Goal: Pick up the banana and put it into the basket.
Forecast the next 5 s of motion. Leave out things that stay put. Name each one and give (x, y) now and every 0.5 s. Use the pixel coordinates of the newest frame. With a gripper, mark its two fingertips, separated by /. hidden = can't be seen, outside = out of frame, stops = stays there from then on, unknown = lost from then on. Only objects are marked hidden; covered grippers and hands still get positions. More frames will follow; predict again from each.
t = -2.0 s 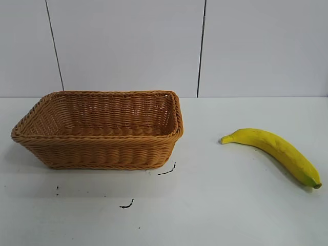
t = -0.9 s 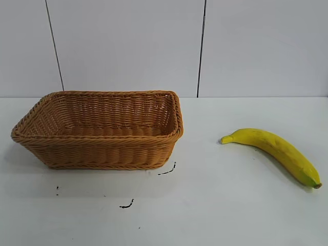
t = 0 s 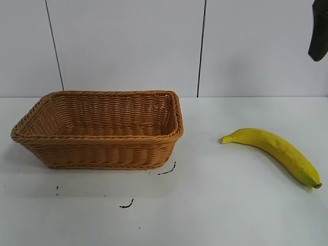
yellow banana: (278, 151) (278, 151) (278, 151) (278, 151) (278, 151) (278, 151) (278, 137) (278, 106) (271, 60) (232, 44) (142, 27)
black robot gripper: (316, 61)/(327, 50) (291, 99)/(325, 87) (281, 102)/(312, 88) (277, 118)/(307, 104) (263, 147)/(293, 134) (258, 159)/(289, 145) (264, 144)/(287, 131) (269, 111)/(287, 101) (262, 66)/(281, 55) (224, 51)/(241, 40) (139, 32)/(153, 22)

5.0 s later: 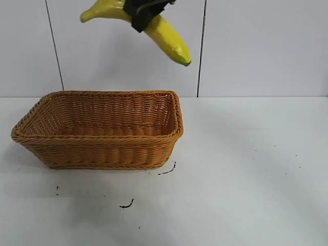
yellow banana: (142, 27) (98, 80) (100, 110) (100, 124) stops
black robot gripper: (139, 32)/(153, 22) (89, 91)/(104, 83) (92, 123)/(106, 113) (92, 111)/(112, 101) (117, 69)/(158, 55) (201, 55)/(242, 50) (254, 50)/(288, 48) (293, 47)/(319, 45) outside outside outside

